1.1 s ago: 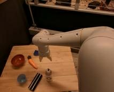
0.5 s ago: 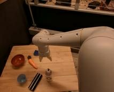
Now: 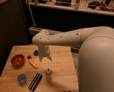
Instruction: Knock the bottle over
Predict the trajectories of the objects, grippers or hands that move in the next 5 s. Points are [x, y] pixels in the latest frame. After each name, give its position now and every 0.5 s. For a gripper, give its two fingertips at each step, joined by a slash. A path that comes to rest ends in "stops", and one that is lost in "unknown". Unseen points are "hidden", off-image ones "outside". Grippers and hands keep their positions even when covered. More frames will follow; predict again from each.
robot's right gripper: [40, 61]/[51, 60] [40, 61]/[51, 60] [40, 61]/[51, 60] [40, 61]/[51, 60] [40, 61]/[51, 60] [40, 61]/[51, 60] [41, 62]/[52, 60] [42, 63]/[53, 62] [43, 66]/[54, 64] [42, 70]/[54, 68] [41, 73]/[54, 71]

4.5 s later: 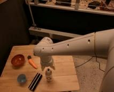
robot's right gripper: [42, 70]/[54, 68] [41, 73]/[54, 71] [42, 75]/[55, 73] [42, 78]/[55, 75] [45, 78]/[58, 75] [48, 76]/[60, 73] [47, 70]/[59, 68] [48, 69]/[60, 68] stops

